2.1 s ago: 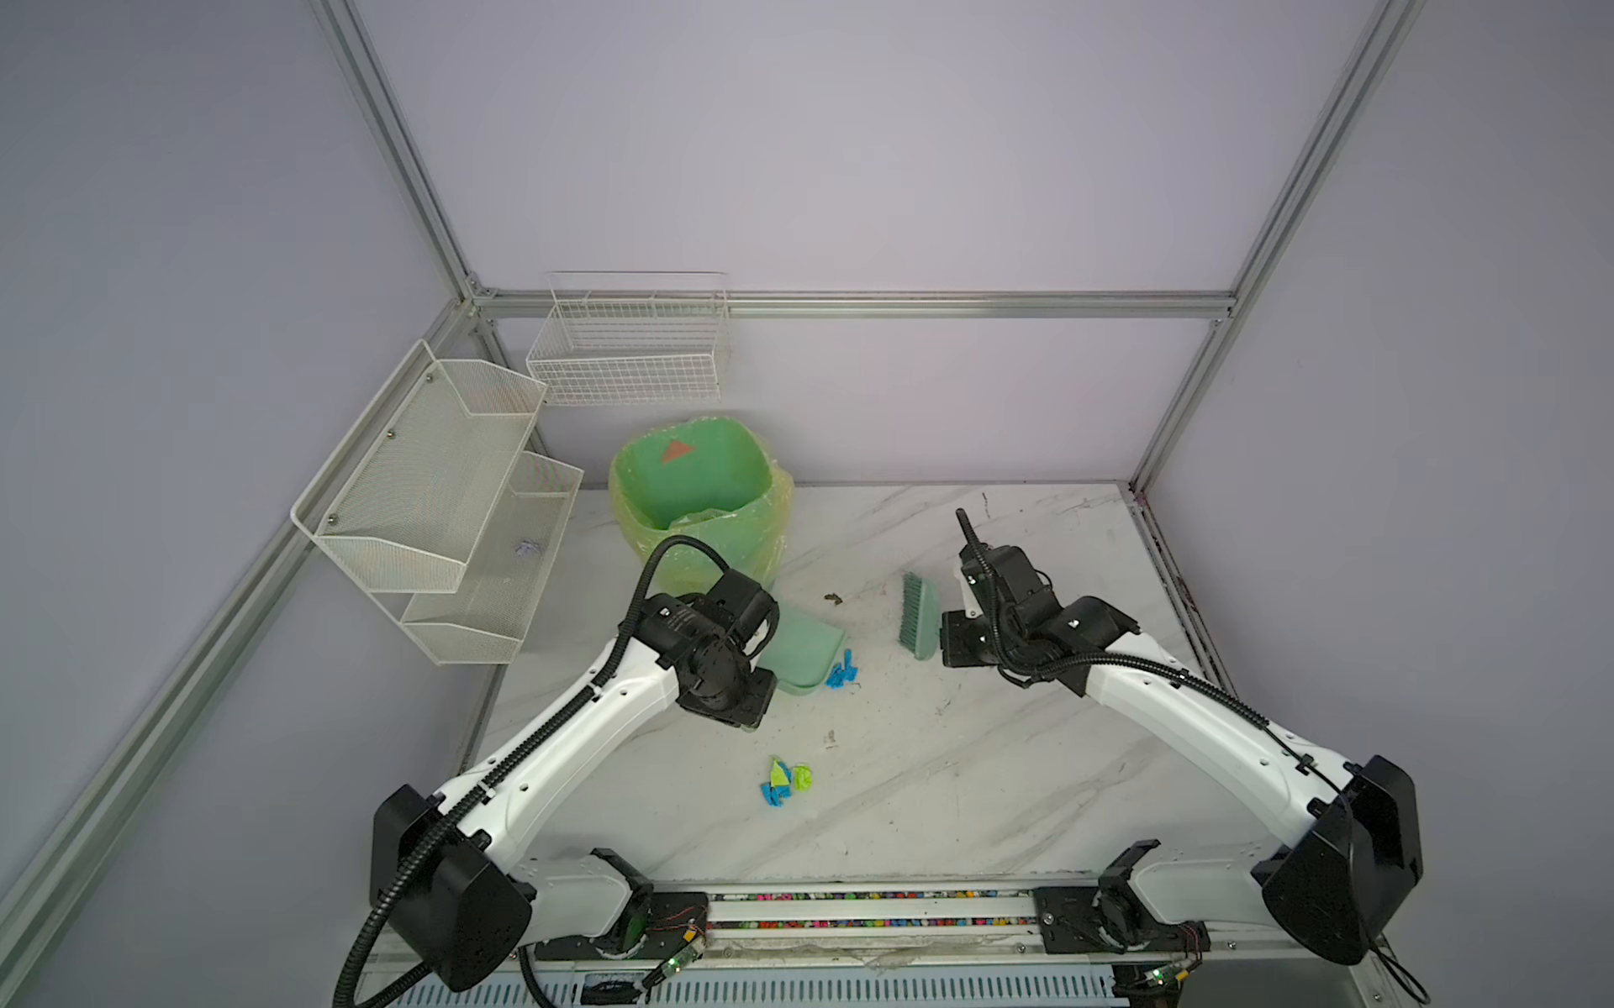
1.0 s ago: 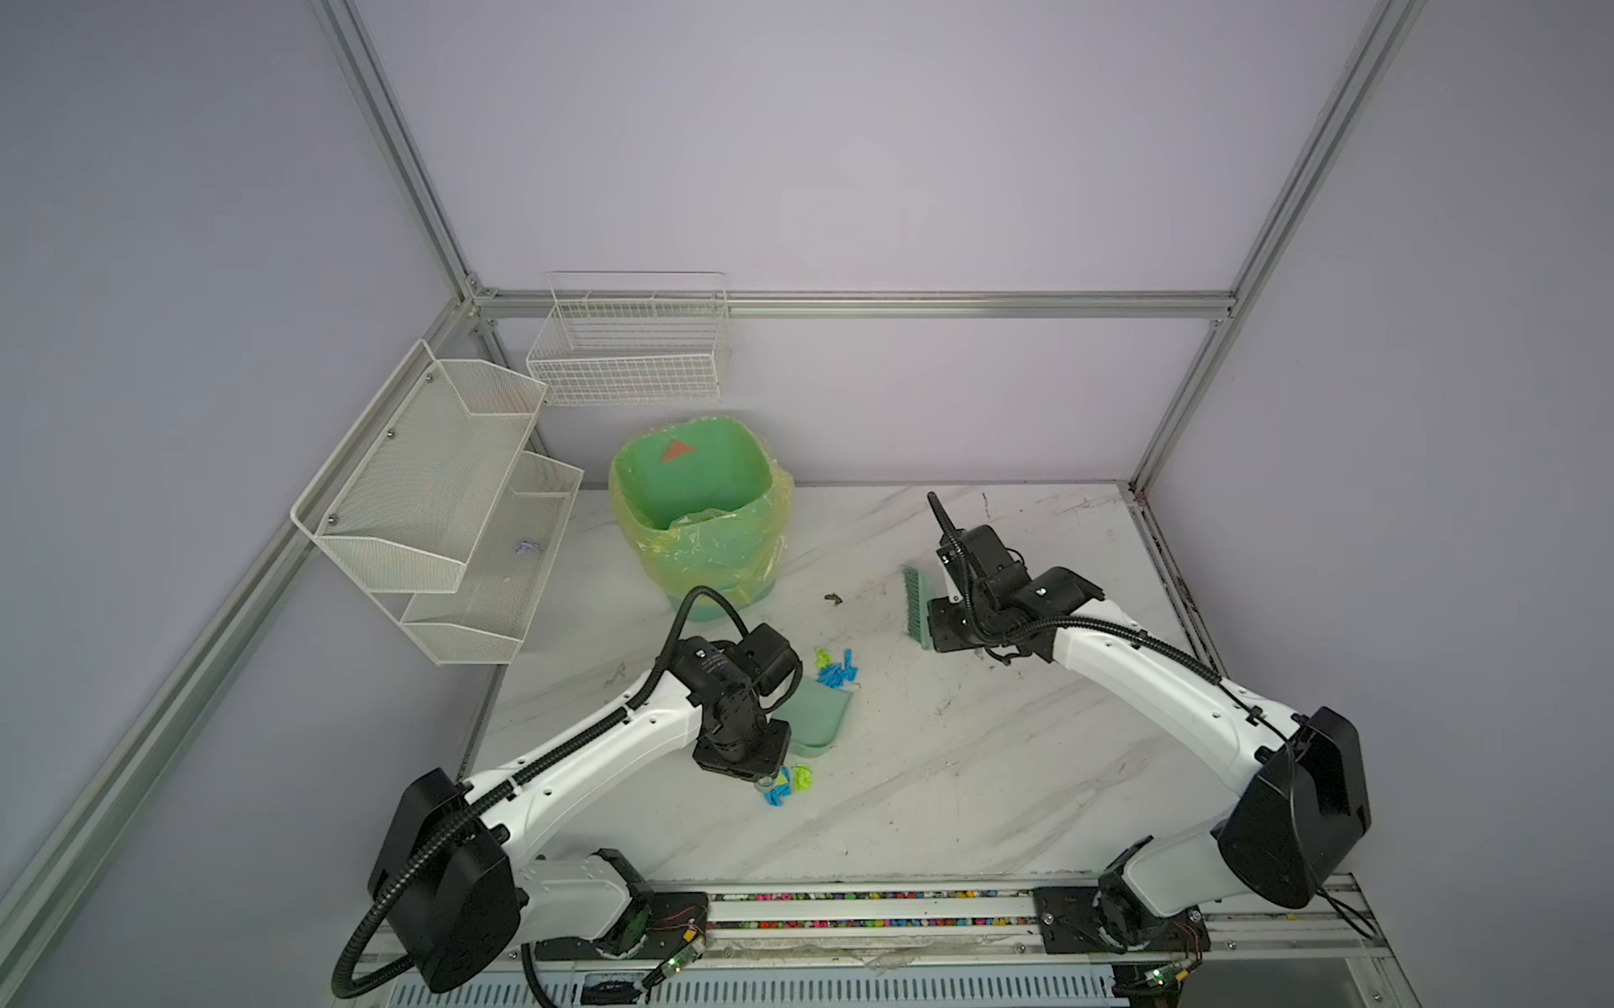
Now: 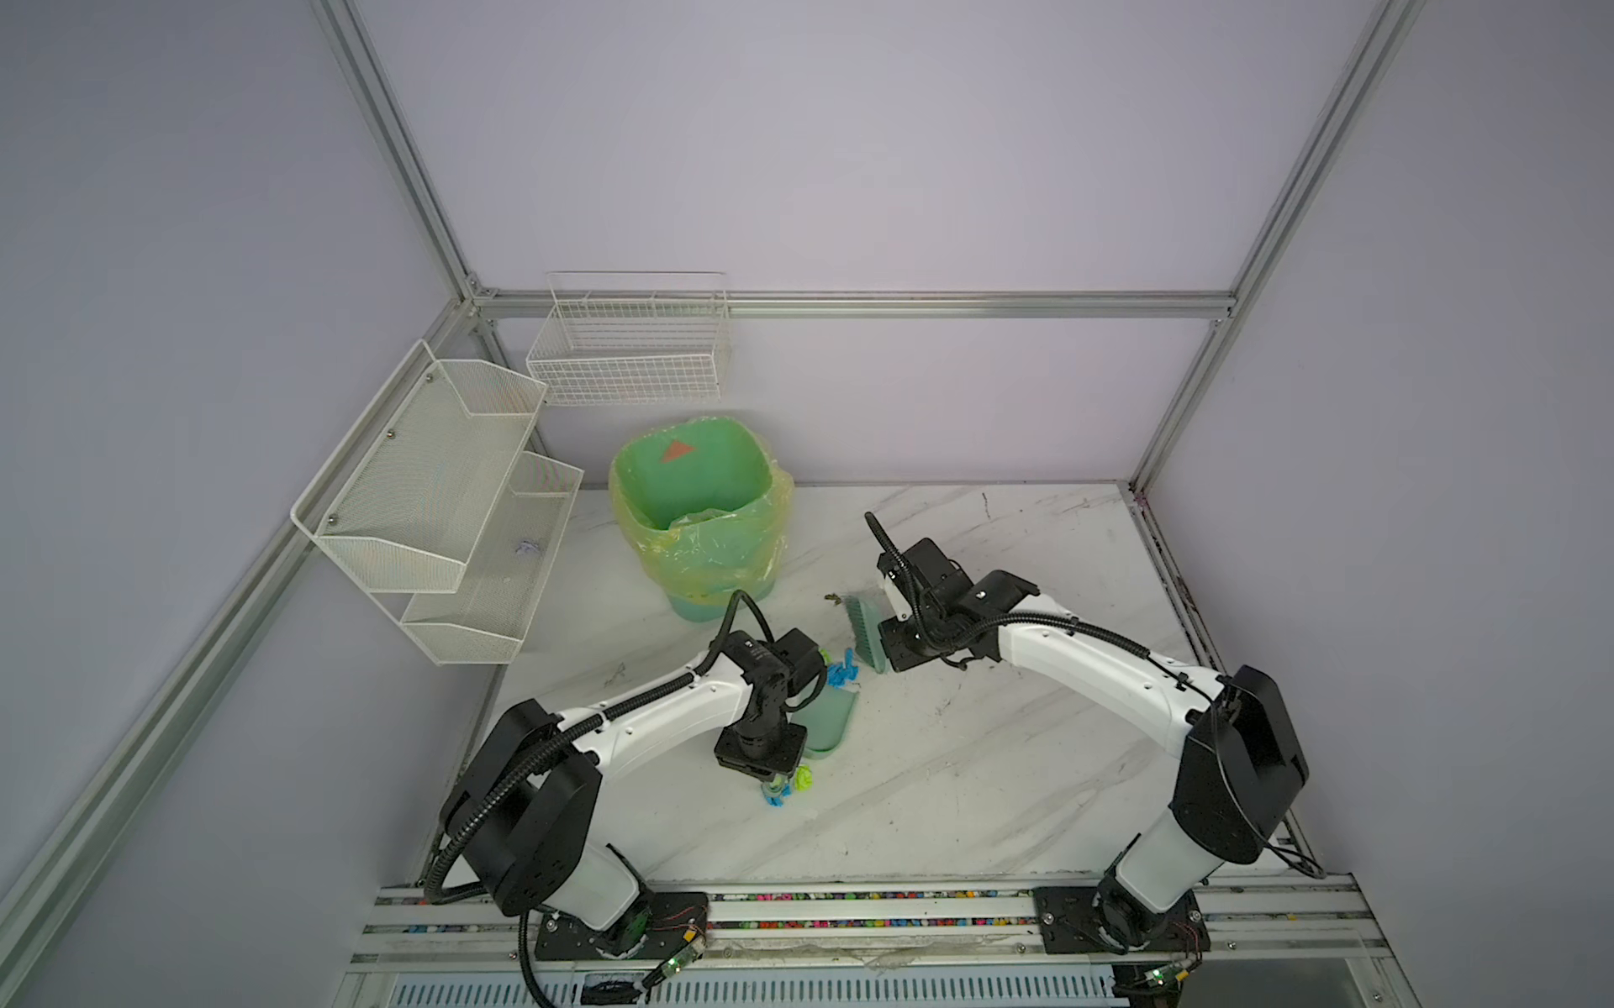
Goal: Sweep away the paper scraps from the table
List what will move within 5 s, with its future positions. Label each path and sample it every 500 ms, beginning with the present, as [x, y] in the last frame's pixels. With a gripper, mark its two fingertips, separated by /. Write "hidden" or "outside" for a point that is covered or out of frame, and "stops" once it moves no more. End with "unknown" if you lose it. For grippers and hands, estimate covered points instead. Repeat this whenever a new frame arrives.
green dustpan: [817, 723] [819, 722] [822, 721] [828, 718] [822, 712] [817, 706] [830, 670] [842, 635] [860, 567] [825, 479] [721, 431]
green hand brush: [873, 633] [859, 615] [845, 598] [841, 596] [836, 599] [832, 602] [885, 596] [938, 590] [953, 612] [948, 622] [941, 622]
blue and lime paper scraps: [837, 668] hidden hidden hidden hidden [802, 721] [811, 684] [820, 648] [835, 580] [804, 494] [709, 451]
robot's left gripper: [769, 778]/[771, 779] [774, 774]/[776, 774] [775, 773]/[777, 774] [785, 770]/[786, 770] [780, 762]/[781, 762] [779, 759]/[780, 759] [782, 744]/[784, 745] [801, 699]/[803, 700] [817, 632]/[818, 633] [787, 547]/[788, 547] [691, 497]/[693, 498]
robot's right gripper: [888, 649]/[893, 647] [868, 667]/[873, 665] [865, 612]/[870, 610] [859, 608]/[865, 606] [841, 638]/[845, 635] [863, 626]/[868, 623] [913, 614]/[919, 612] [950, 616]/[956, 616] [964, 633]/[970, 633] [960, 642]/[967, 642] [954, 643]/[960, 643]

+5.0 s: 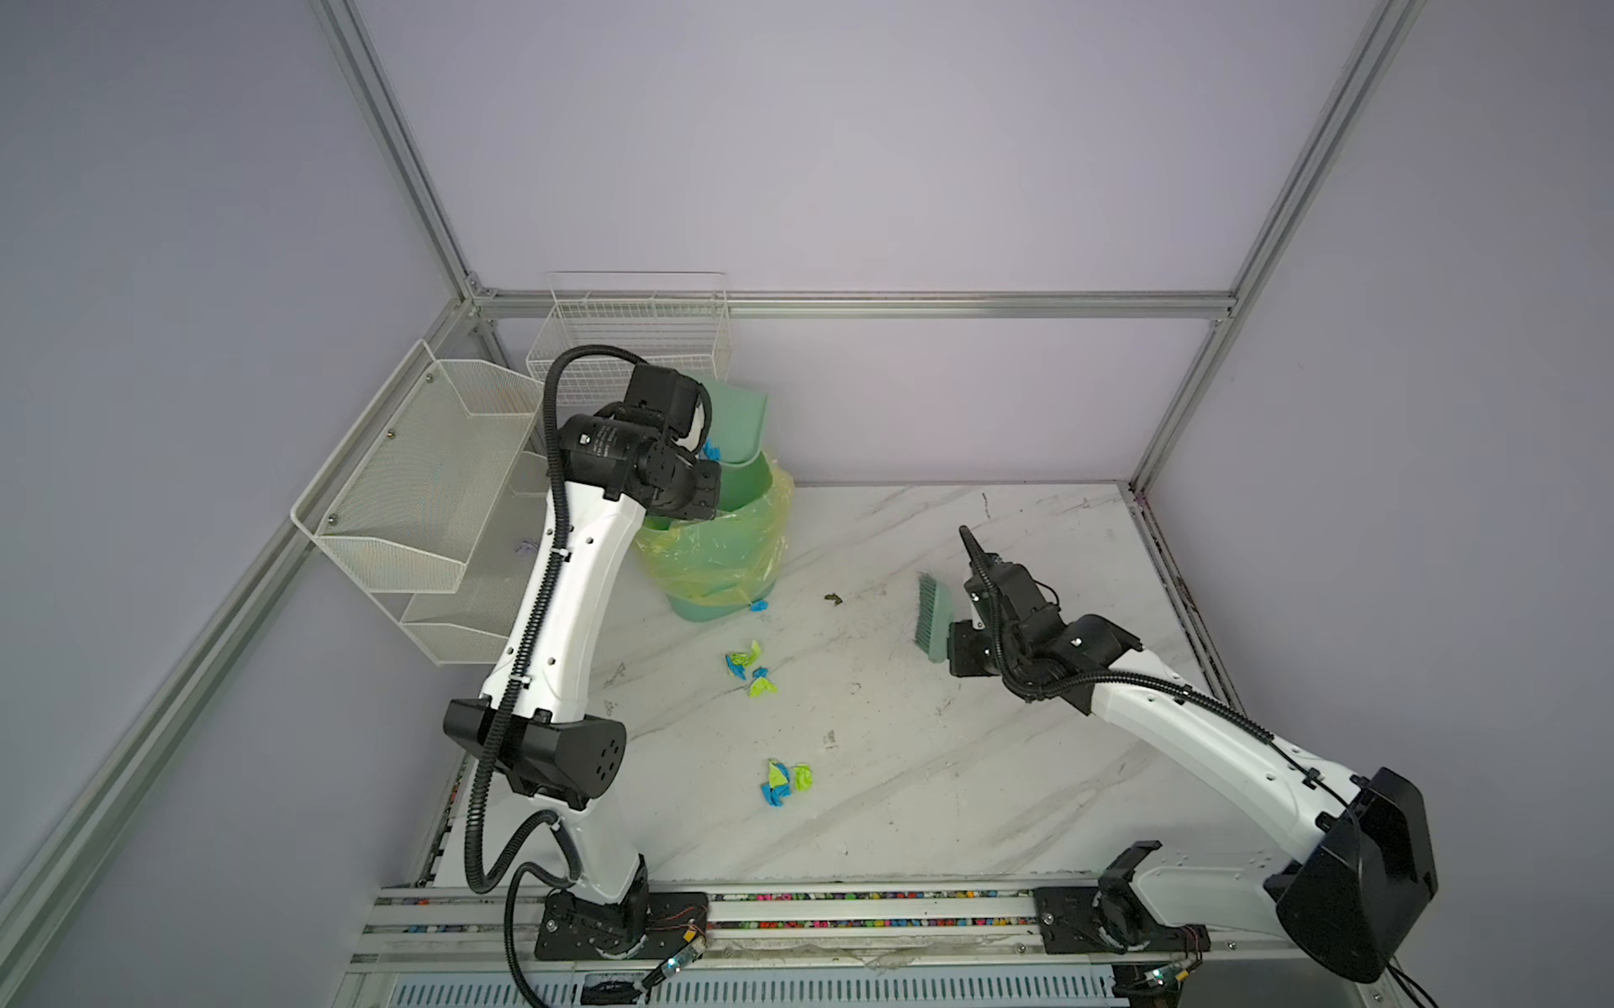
green dustpan: [721, 431] [633, 408] [663, 426] [651, 416] [678, 457] [711, 495] [720, 555] [727, 572] [734, 588] stops
green hand brush: [941, 622] [936, 617] [936, 612] [923, 612] [891, 608] [843, 610] [804, 601] [802, 604] [800, 608] [786, 624] [762, 648]
robot's left gripper: [691, 497]/[693, 498] [622, 482]/[624, 482] [634, 480]/[635, 482] [621, 476]/[622, 478] [658, 530]/[659, 530] [672, 578]/[674, 578] [683, 637]/[685, 637] [689, 658]/[691, 659] stops
robot's right gripper: [954, 643]/[960, 643] [951, 640]/[956, 640] [952, 635]/[958, 635] [942, 637]/[948, 637] [915, 630]/[920, 631] [865, 634]/[870, 635] [817, 620]/[821, 622] [800, 614]/[804, 617] [800, 623]/[804, 626] [833, 628]/[837, 630] [805, 653]/[810, 656]

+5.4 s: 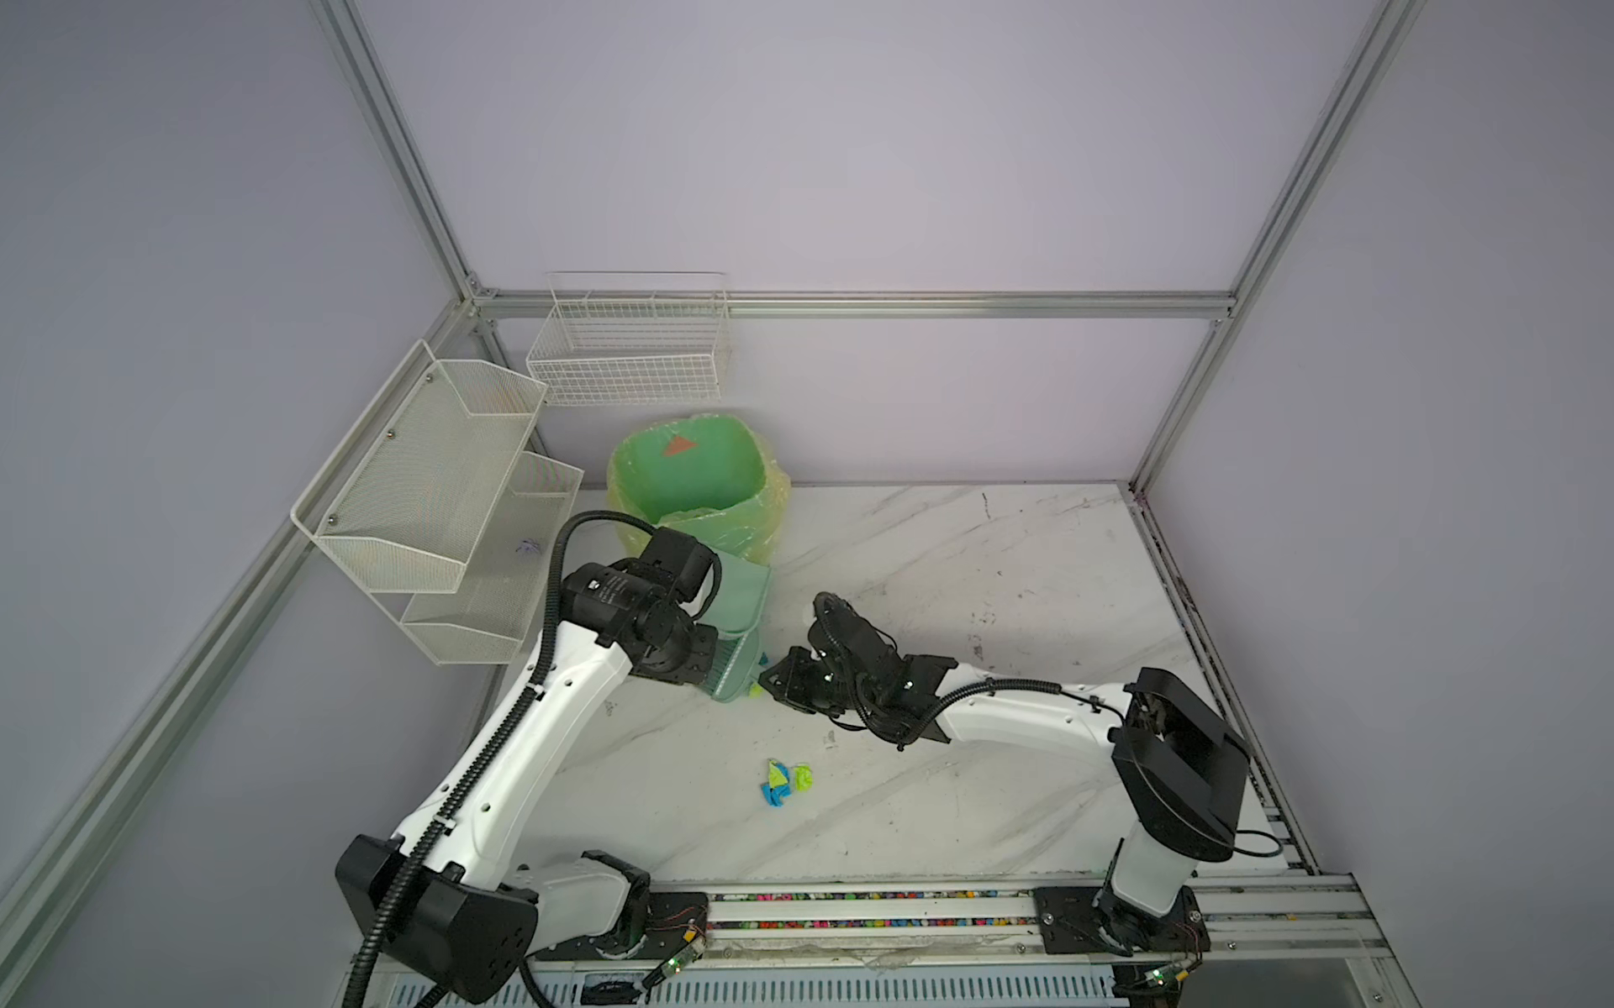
green dustpan: [724, 597] [724, 597] [740, 618] [761, 644] [782, 670] [789, 688] [799, 693] [810, 696] stops
green hand brush: [744, 668] [775, 666] [825, 651] [879, 633] [933, 615] [941, 615] [920, 627] [865, 650] [865, 576] [859, 562] [849, 586]
blue and lime paper scraps: [757, 675] hidden hidden hidden [857, 653] [857, 653] [857, 653] [830, 653] stops
robot's left gripper: [683, 664]/[684, 664] [683, 664]/[685, 665] [699, 682]/[701, 683] [721, 701]/[722, 702] [733, 715]/[735, 716] [743, 732]/[745, 732] [754, 735]/[756, 736] stops
robot's right gripper: [761, 680]/[766, 682] [788, 688]/[793, 690] [875, 676]/[879, 679] [905, 634]/[909, 636] [948, 636]/[954, 638] [953, 634]/[959, 635] [932, 648]/[938, 648] [882, 670]/[888, 670] [877, 614]/[884, 613] [872, 595]/[878, 593] [868, 605]/[873, 602]

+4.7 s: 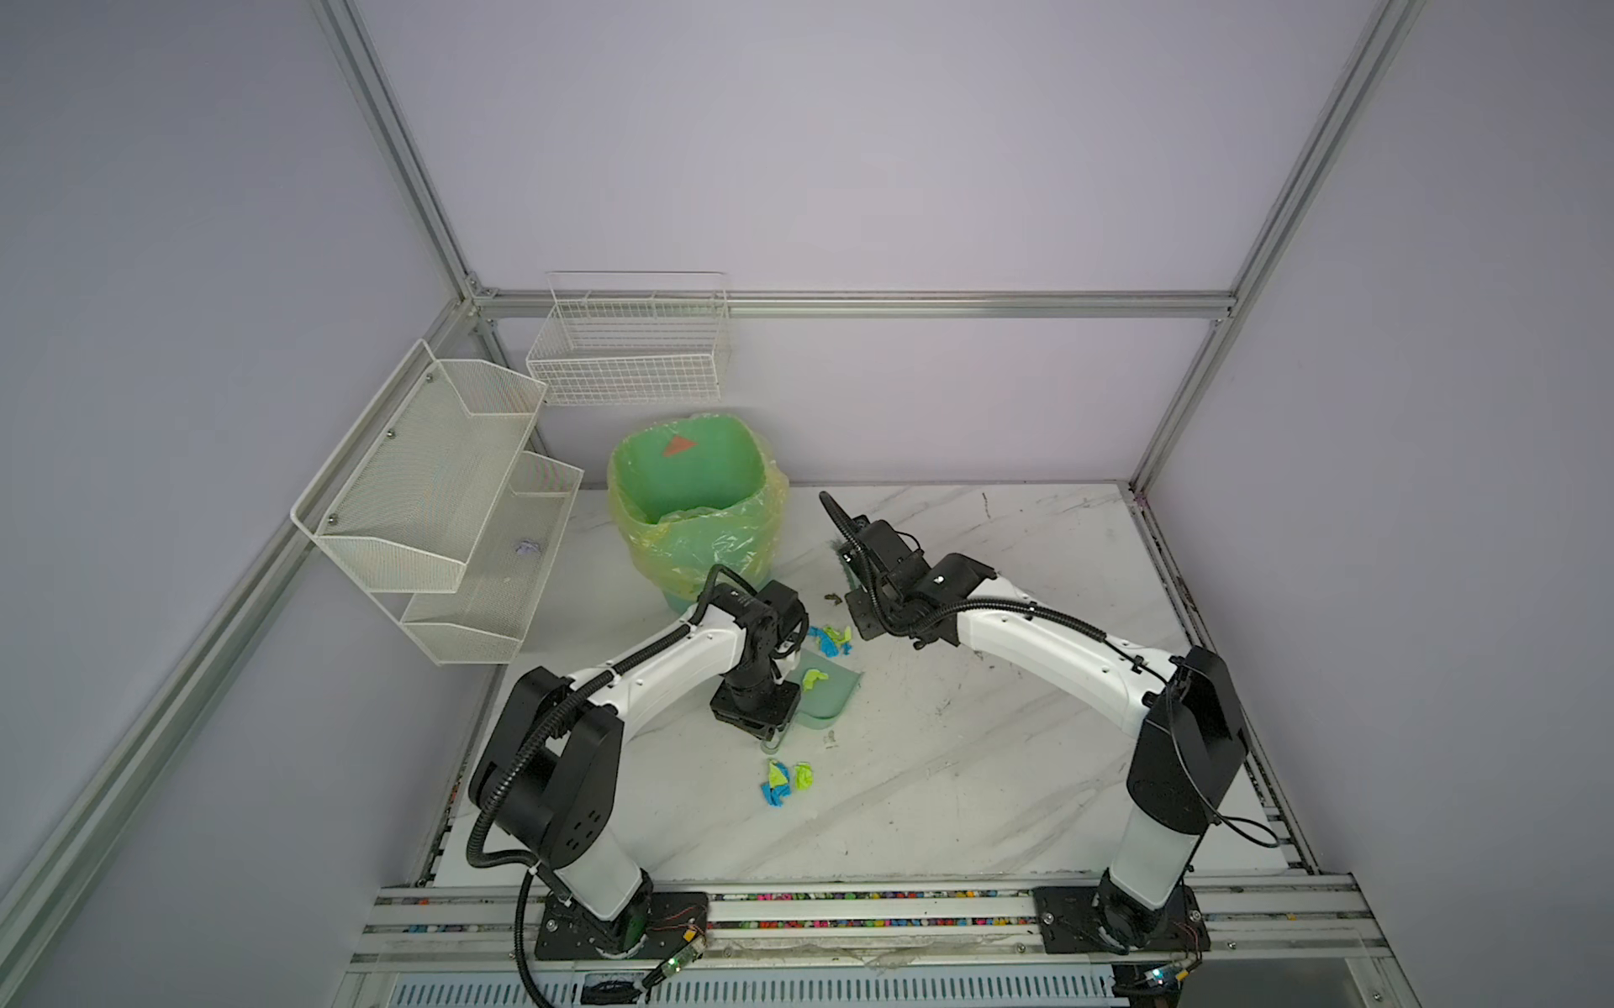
green dustpan: [817, 693] [810, 685] [804, 685] [806, 685] [805, 684] [803, 680] [804, 669] [827, 623] [836, 542] [785, 480] [718, 452]
green hand brush: [855, 572] [845, 595] [825, 640] [826, 607] [818, 602] [815, 615] [864, 604] [920, 601] [936, 616] [938, 632] [934, 634]
blue and lime paper scraps: [827, 653] [822, 650] [807, 668] [807, 670] [807, 669] [804, 672] [800, 672] [812, 628] [819, 551] [779, 496] [729, 469]
small blue paper scrap: [817, 633] [815, 630] hidden [812, 630] hidden hidden [830, 671] [856, 625] [869, 550] [816, 494] hidden
robot's left gripper: [768, 738]/[769, 738] [761, 733]/[763, 733] [759, 733]/[761, 733] [759, 732]/[760, 733] [759, 731]/[761, 731] [757, 728]/[758, 729] [757, 720]/[759, 721] [774, 680]/[775, 680] [790, 609]/[792, 609] [744, 549]/[746, 549] [658, 506]/[660, 506]
robot's right gripper: [869, 602]/[875, 600] [865, 617]/[870, 614] [850, 650]/[855, 647] [859, 615]/[864, 613] [839, 616]/[843, 613] [835, 659]/[839, 655] [884, 621]/[889, 619] [942, 620]/[948, 620] [951, 640]/[957, 640] [951, 651]/[957, 651] [949, 659]/[954, 659]

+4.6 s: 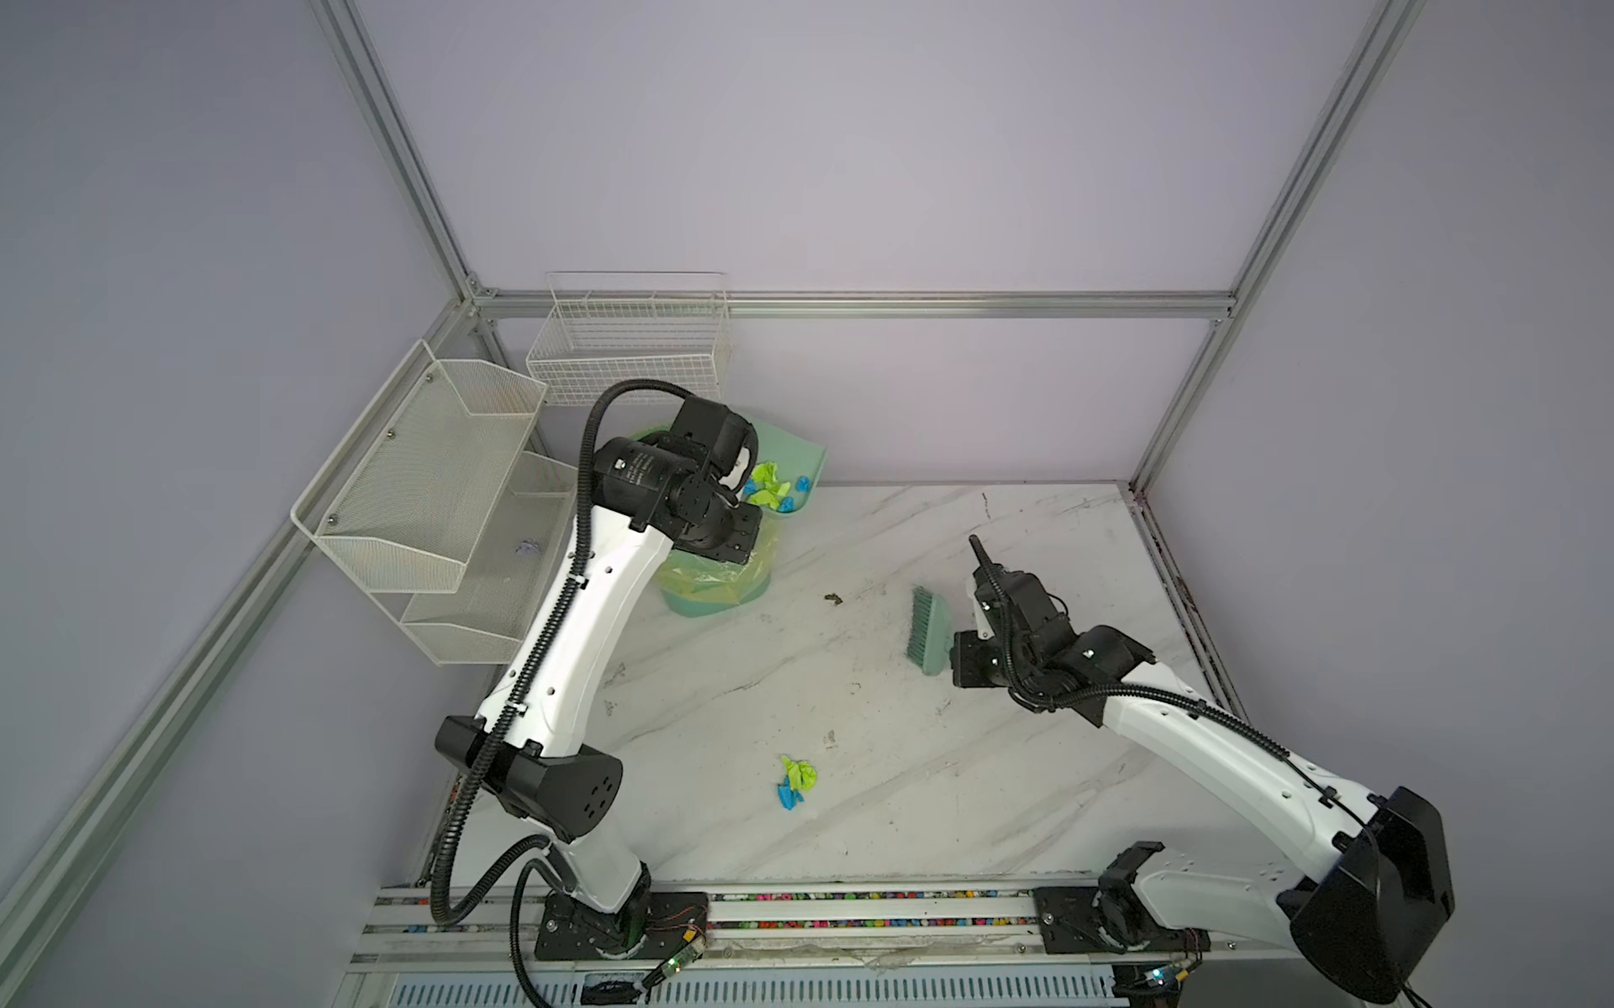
green dustpan: [772, 469] [704, 448] [636, 427] [628, 436] [628, 421] [671, 436] [675, 424] [679, 412] [683, 401] [686, 405] [694, 414]
green hand brush: [938, 635] [932, 634] [927, 633] [918, 638] [905, 640] [885, 638] [857, 654] [830, 669] [802, 685] [792, 742] [818, 768]
blue and lime paper scraps: [769, 486] [719, 465] [668, 443] hidden hidden hidden hidden hidden hidden hidden hidden
robot's left gripper: [729, 539]/[731, 540] [643, 500]/[644, 501] [603, 485]/[604, 486] [604, 480]/[605, 481] [604, 470]/[605, 471] [653, 499]/[654, 499] [677, 556]/[679, 557] [674, 526]/[676, 527] [652, 493]/[654, 494] [652, 500]/[654, 501] [659, 508]/[661, 509]
robot's right gripper: [952, 655]/[958, 656] [948, 659]/[954, 659] [944, 656]/[950, 656] [940, 660]/[945, 660] [931, 663]/[936, 663] [913, 657]/[917, 657] [871, 688]/[876, 687] [850, 689]/[854, 688] [837, 695]/[842, 694] [811, 744]/[817, 742] [847, 776]/[852, 774]

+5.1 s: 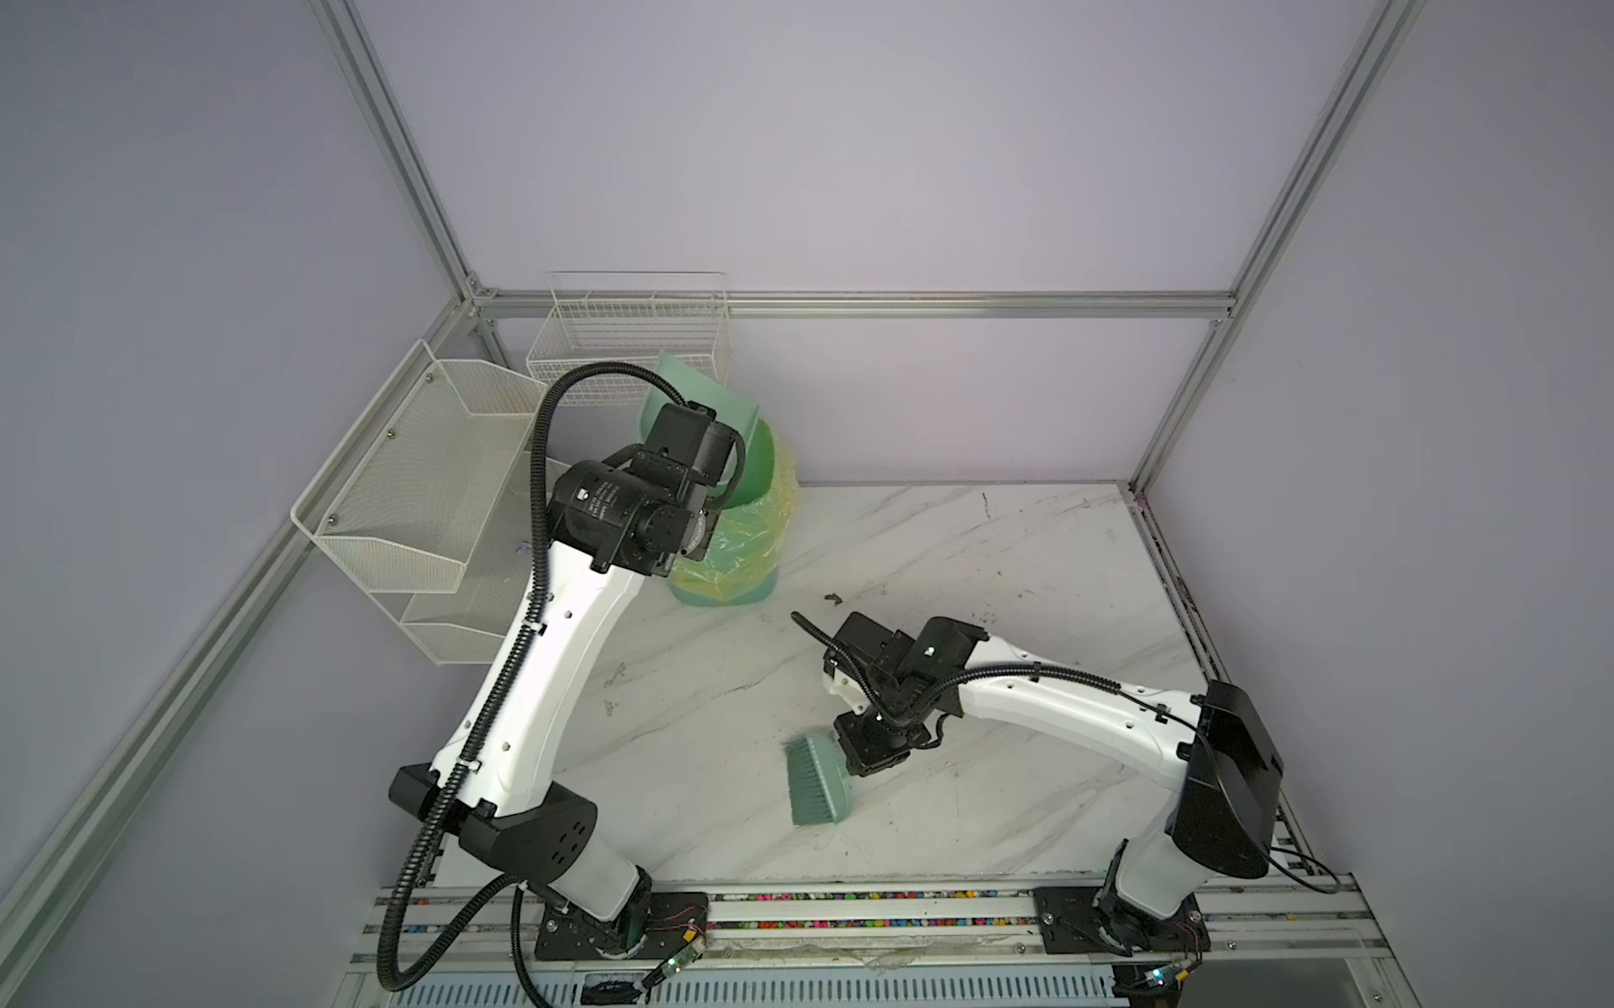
green dustpan: [696, 416] [766, 444] [819, 485] [848, 542] [854, 604] [862, 666] [869, 722] [872, 741] [875, 756] [883, 768] [889, 771]
green hand brush: [825, 771] [900, 719] [922, 680] [937, 653] [968, 649] [990, 659] [994, 668] [990, 672] [989, 683] [959, 701] [910, 687]
robot's left gripper: [662, 509]/[664, 510] [714, 523]/[716, 524] [770, 566]/[772, 567] [792, 619]/[794, 620] [797, 671]/[799, 672] [806, 726]/[808, 727] [816, 771]/[818, 772] [812, 781]/[813, 782] [812, 799]/[813, 800] [817, 811]/[818, 812] [826, 815]/[827, 816]
robot's right gripper: [855, 771]/[861, 768] [939, 715]/[945, 713] [933, 674]/[939, 673] [954, 660]/[960, 659] [986, 647]/[993, 647] [998, 662]/[1004, 661] [1003, 671]/[1010, 670] [1003, 674]/[1009, 673] [1001, 685]/[1008, 685] [985, 706]/[992, 706] [911, 701]/[917, 700]

